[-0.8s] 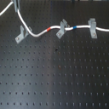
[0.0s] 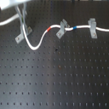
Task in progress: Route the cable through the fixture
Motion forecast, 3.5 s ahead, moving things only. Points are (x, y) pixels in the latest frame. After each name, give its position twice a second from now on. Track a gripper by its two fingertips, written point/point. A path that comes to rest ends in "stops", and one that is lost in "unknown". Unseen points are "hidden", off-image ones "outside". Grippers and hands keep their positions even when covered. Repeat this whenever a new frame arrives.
white cable with colored bands: (44, 35) (44, 34) (44, 34) (44, 33) (44, 33) (44, 33) (45, 31) (45, 30)
robot gripper: (22, 27)/(25, 26) (22, 28)/(25, 27) (21, 29)/(24, 28) (22, 28)/(24, 27) (22, 27)/(25, 26) (22, 25)/(25, 24) (21, 25)/(24, 24) (19, 24)/(22, 23)

